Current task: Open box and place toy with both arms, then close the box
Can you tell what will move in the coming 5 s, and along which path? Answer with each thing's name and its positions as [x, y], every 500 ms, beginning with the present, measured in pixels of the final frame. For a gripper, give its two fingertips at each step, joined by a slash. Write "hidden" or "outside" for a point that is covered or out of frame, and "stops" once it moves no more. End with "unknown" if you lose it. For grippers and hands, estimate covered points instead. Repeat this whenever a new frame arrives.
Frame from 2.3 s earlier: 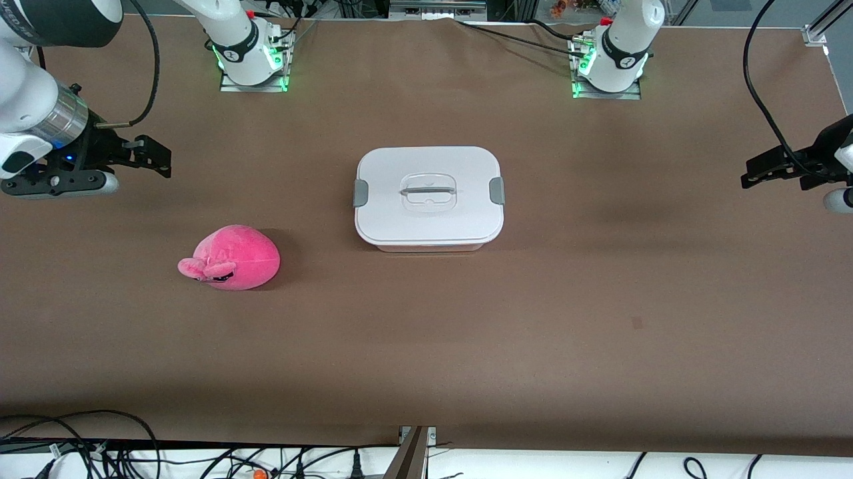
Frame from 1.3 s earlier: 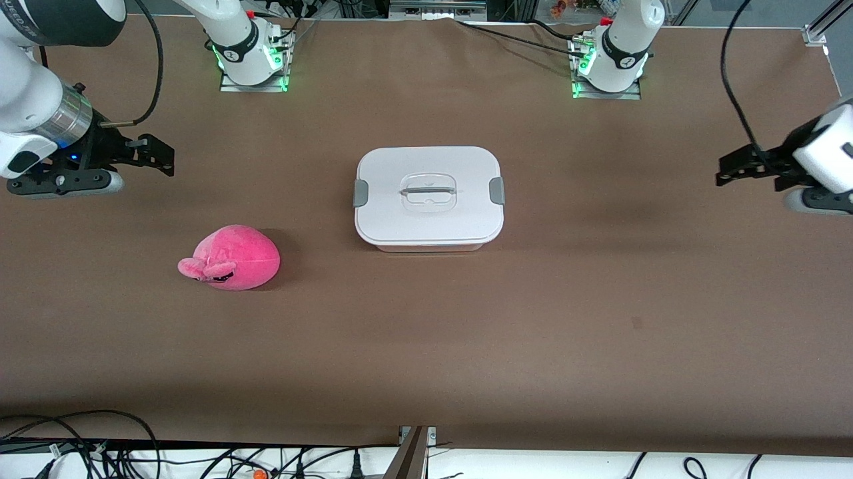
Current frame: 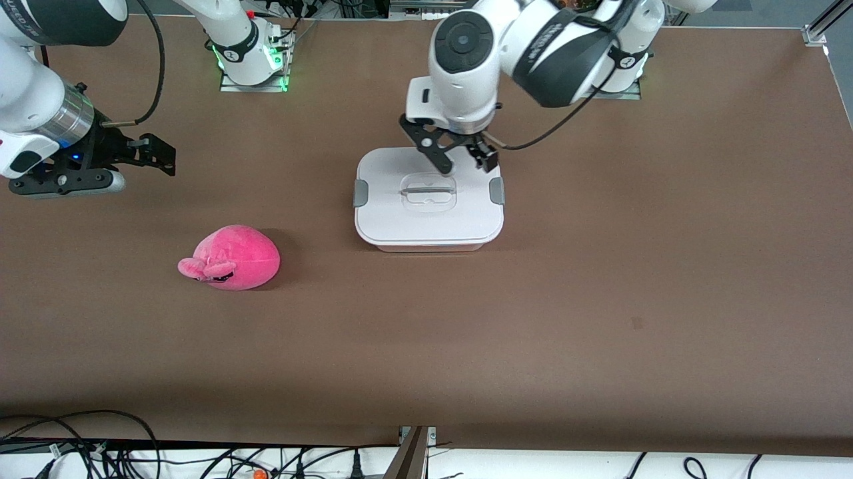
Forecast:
white box lid with handle: [429, 196] [429, 196] [429, 196] [429, 196] [429, 196] [429, 196] [441, 196] [495, 203] [610, 227] [706, 235] [744, 236]
robot's left gripper: [455, 131]/[483, 163] [438, 162]/[450, 200] [432, 179]/[440, 215] [433, 176]/[439, 212] [428, 179]/[432, 197] [430, 187]/[431, 189] [434, 181]/[434, 184] [490, 187]/[491, 190] [623, 213]/[624, 217] [728, 227]/[729, 231] [778, 226]/[780, 230]

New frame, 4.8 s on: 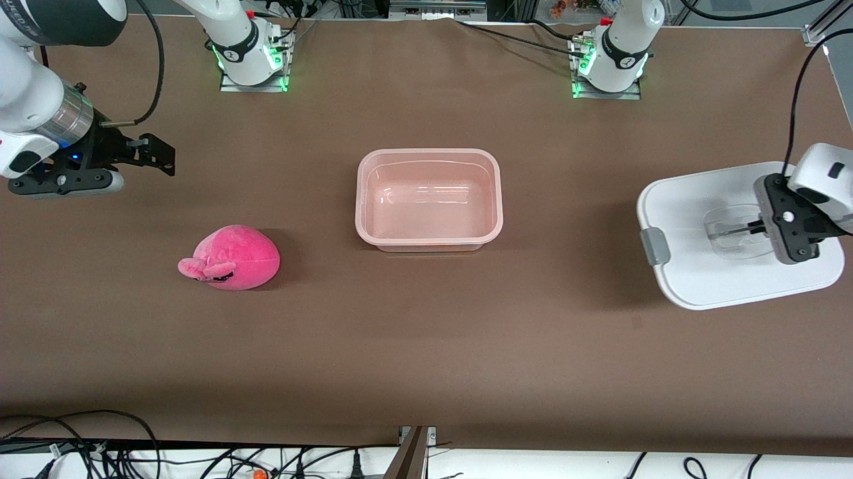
white box lid with handle: [740, 236] [749, 236] [758, 236] stops
pink plush toy: [232, 258] [232, 258] [232, 258] [232, 258] [232, 258] [232, 258] [232, 259] [241, 256] [276, 236] [334, 209] [379, 191]
robot's left gripper: [756, 227]/[757, 230] [780, 228]/[782, 232] [786, 228]/[787, 231] [782, 228]/[783, 232] stops
robot's right gripper: [118, 175]/[170, 171] [118, 175]/[170, 172] [121, 182]/[173, 178] [141, 206]/[190, 203] [176, 230]/[218, 227] [197, 246]/[236, 244] [212, 248]/[229, 247] [216, 250]/[219, 249] [253, 226]/[256, 224] [326, 194]/[327, 191] [379, 170]/[379, 167]

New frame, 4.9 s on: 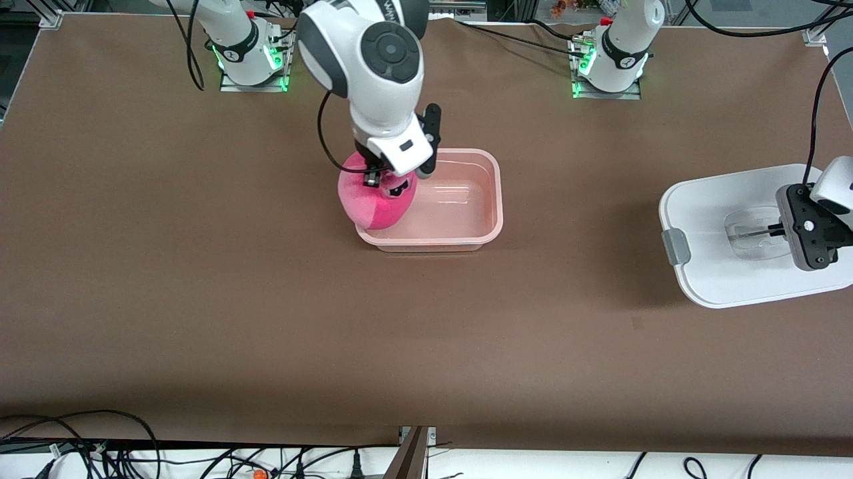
white box lid with handle: [762, 236] [762, 236] [763, 236] [764, 236] [764, 236] [757, 236] [703, 234] [598, 222] [497, 209] [441, 194] [430, 191]
pink plush toy: [377, 192] [388, 189] [399, 201] [414, 206] [437, 207] [440, 207] [440, 206] [440, 206] [440, 206] hidden hidden
robot's left gripper: [776, 229]/[777, 233] [777, 229]/[778, 233] [777, 229]/[778, 233] [778, 229]/[779, 233] [778, 229]/[779, 233] [778, 229]/[779, 232] [726, 232]/[727, 236] [616, 218]/[616, 221] [494, 201]/[493, 204] [441, 181]/[441, 184] [431, 183]/[431, 186]
robot's right gripper: [371, 173]/[372, 170] [387, 174]/[387, 171] [400, 187]/[400, 184] [413, 212]/[419, 190] [434, 213]/[451, 185] [388, 234]/[419, 205] [277, 220]/[324, 196] [191, 176]/[242, 159] [136, 165]/[187, 162] [120, 164]/[171, 163] [115, 165]/[166, 164]

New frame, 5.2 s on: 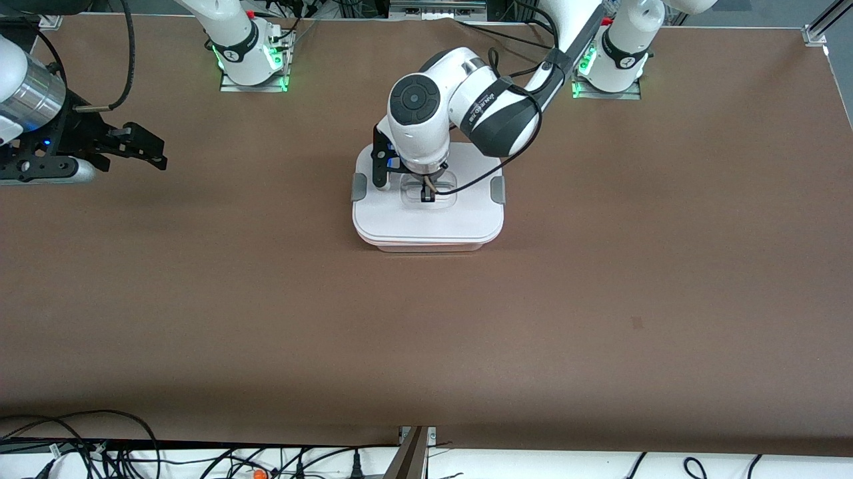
robot's left gripper: [431, 183]/[431, 186] [430, 181]/[430, 184] [433, 184]/[434, 187] [432, 187]/[432, 189] [432, 188]/[432, 191] [431, 188]/[431, 191] [431, 182]/[433, 204] [465, 200]/[477, 240] [545, 241]/[571, 280] [642, 274]/[685, 310] [729, 238]/[787, 254]

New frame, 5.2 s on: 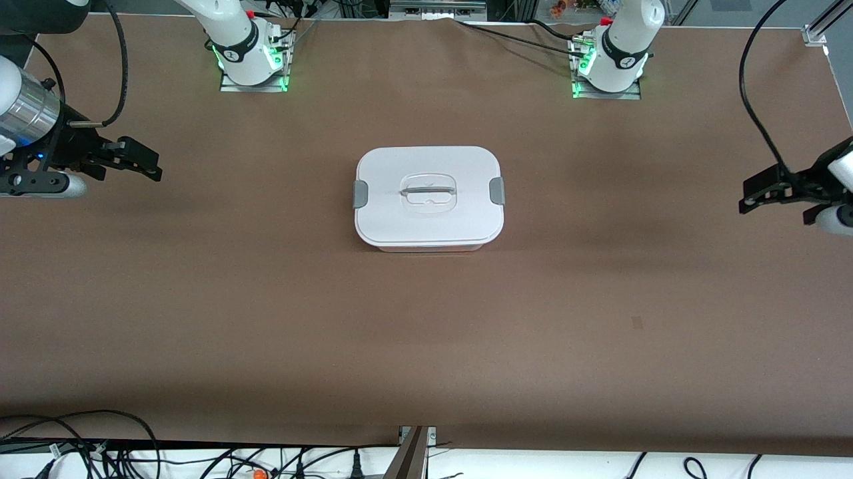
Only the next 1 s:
robot's left gripper: [743, 207]/[803, 217] [746, 177]/[802, 182] [743, 180]/[798, 181]

